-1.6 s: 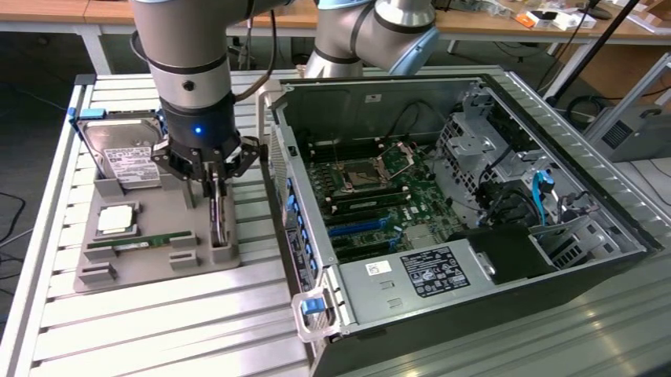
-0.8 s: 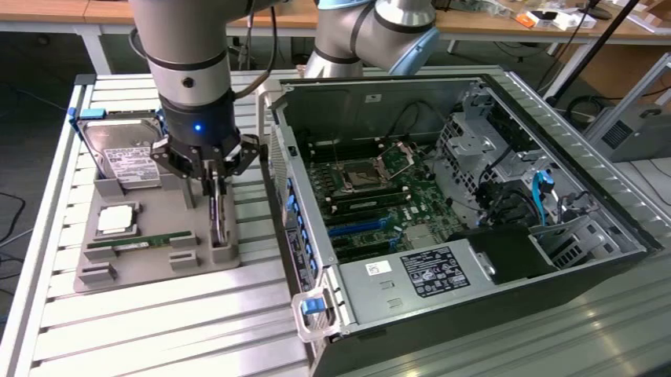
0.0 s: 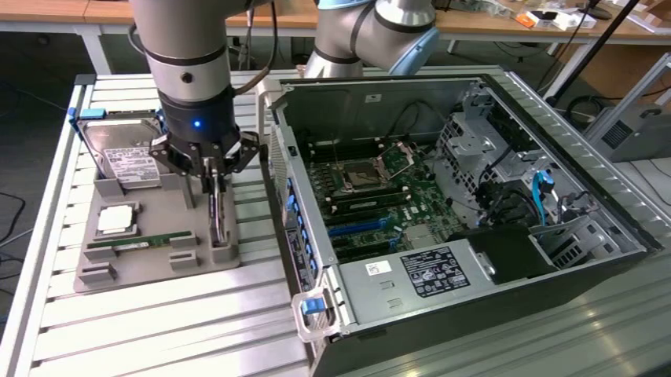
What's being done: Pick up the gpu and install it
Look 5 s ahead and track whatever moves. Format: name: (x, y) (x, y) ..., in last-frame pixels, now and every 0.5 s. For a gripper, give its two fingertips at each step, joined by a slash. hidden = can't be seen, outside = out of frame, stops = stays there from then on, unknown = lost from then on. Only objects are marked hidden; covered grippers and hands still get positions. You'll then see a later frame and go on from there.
graphics card with metal bracket: (215, 200) (215, 199) (215, 198) (214, 197) (214, 196) (214, 195) (214, 193) (214, 192) (214, 190) stops

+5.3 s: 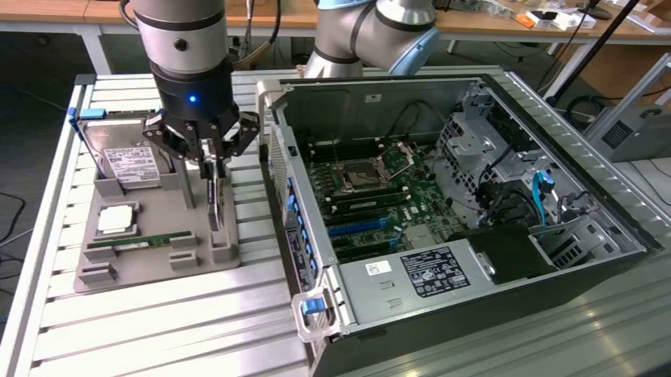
graphics card with metal bracket: (213, 185) (212, 183) (211, 181) (211, 179) (211, 177) (210, 175) (210, 173) (209, 171) (209, 169) stops
gripper: (220, 172)/(207, 173) (220, 169)/(207, 170) (219, 167)/(206, 168) (219, 165)/(206, 166) (219, 164)/(206, 164) (219, 162)/(205, 163) (218, 160)/(205, 161) (218, 158)/(205, 159) (218, 156)/(204, 157) (217, 154)/(204, 155) (217, 151)/(203, 151)

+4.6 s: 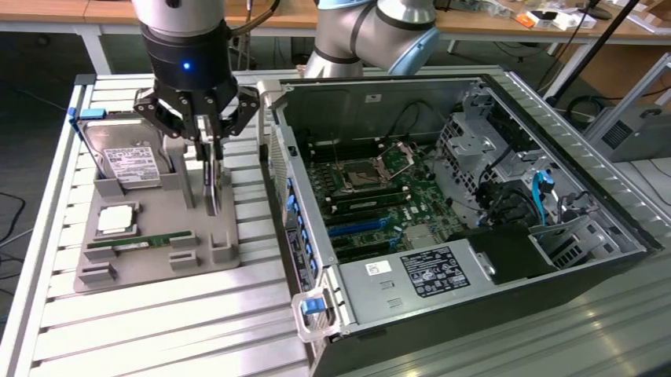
graphics card with metal bracket: (209, 167) (208, 163) (208, 160) (207, 157) (207, 154) (207, 152) (206, 149) (205, 145) (205, 142) (205, 139) (205, 135)
gripper: (217, 154)/(204, 154) (217, 150)/(203, 151) (216, 147)/(203, 148) (216, 145)/(202, 146) (216, 142)/(202, 143) (215, 139)/(201, 140) (215, 137)/(201, 138) (215, 135)/(200, 135) (214, 132)/(200, 133) (214, 129)/(199, 130) (213, 125)/(199, 126)

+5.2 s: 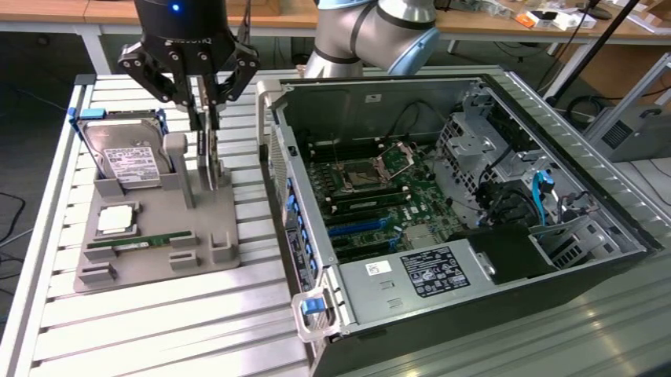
graphics card with metal bracket: (204, 134) (204, 131) (204, 127) (203, 124) (203, 121) (202, 117) (201, 114) (201, 110) (200, 107) (199, 103) (199, 101)
gripper: (213, 124)/(198, 125) (213, 120)/(198, 121) (212, 117)/(197, 117) (211, 112)/(196, 113) (211, 110)/(196, 110) (211, 107)/(195, 107) (210, 103)/(194, 104) (210, 101)/(194, 101) (209, 97)/(193, 97) (209, 94)/(193, 94) (208, 89)/(192, 90)

